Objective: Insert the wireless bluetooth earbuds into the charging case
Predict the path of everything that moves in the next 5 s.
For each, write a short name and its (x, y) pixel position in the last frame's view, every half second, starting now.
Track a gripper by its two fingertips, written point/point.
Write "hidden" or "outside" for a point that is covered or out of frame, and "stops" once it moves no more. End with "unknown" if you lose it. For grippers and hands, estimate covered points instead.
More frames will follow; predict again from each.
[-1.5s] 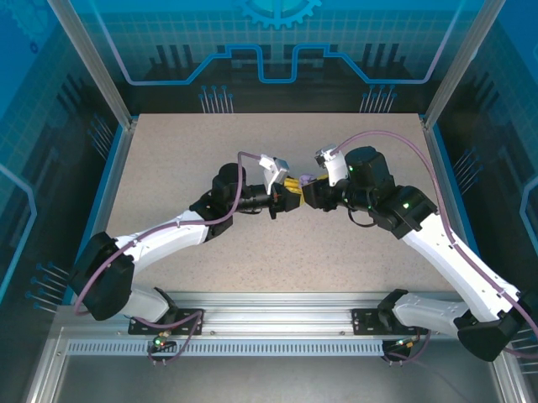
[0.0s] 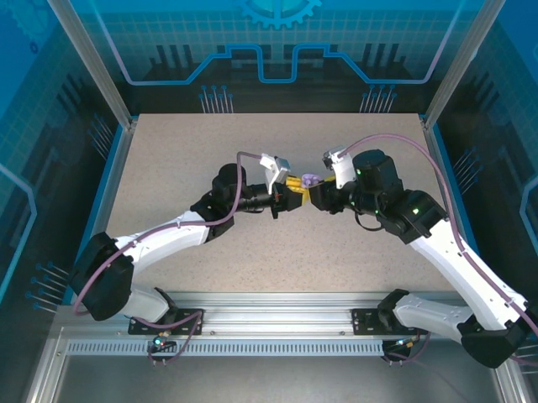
round purple charging case: (310, 182) (310, 182) (309, 181) (310, 180) (311, 180) (311, 180) (312, 189) (313, 197) (306, 193) (294, 181) hidden
purple earbud: (314, 179) (314, 178) (313, 178) (314, 177) (315, 176) (315, 177) (317, 185) (318, 193) hidden hidden hidden
robot's left gripper: (308, 187)/(310, 192) (308, 187)/(310, 192) (308, 189)/(310, 193) (308, 187)/(310, 191) (308, 185)/(310, 189) (309, 185)/(311, 189) (306, 190)/(308, 194) (309, 202)/(309, 207) (314, 200)/(314, 205) (303, 182)/(306, 185) (265, 191)/(269, 191)
robot's right gripper: (311, 190)/(320, 185) (307, 188)/(317, 183) (304, 185)/(314, 180) (311, 182)/(322, 177) (313, 184)/(319, 181) (310, 186)/(315, 183) (335, 176)/(344, 174) (328, 183)/(335, 182) (321, 183)/(327, 181) (330, 184)/(339, 182) (335, 184)/(344, 182)

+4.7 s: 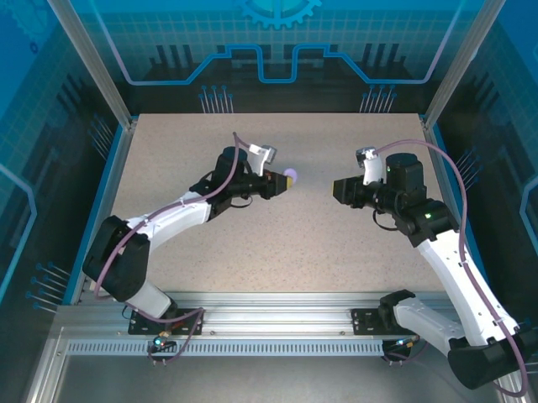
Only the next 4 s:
round purple charging case: (289, 176) hidden hidden hidden (258, 203) stops
robot's left gripper: (287, 180)/(290, 181) (259, 203)/(263, 202) (257, 206)/(261, 204) (246, 208)/(264, 202) (217, 184)/(241, 183) (186, 188)/(216, 189) (183, 188)/(211, 191) (180, 190)/(207, 191) (179, 190)/(206, 191)
robot's right gripper: (333, 184)/(342, 182) (336, 184)/(345, 183) (336, 185)/(346, 184) (342, 186)/(354, 184) (362, 195)/(378, 194) (367, 197)/(388, 197) (353, 194)/(375, 192) (346, 193)/(374, 189) (346, 191)/(375, 187)

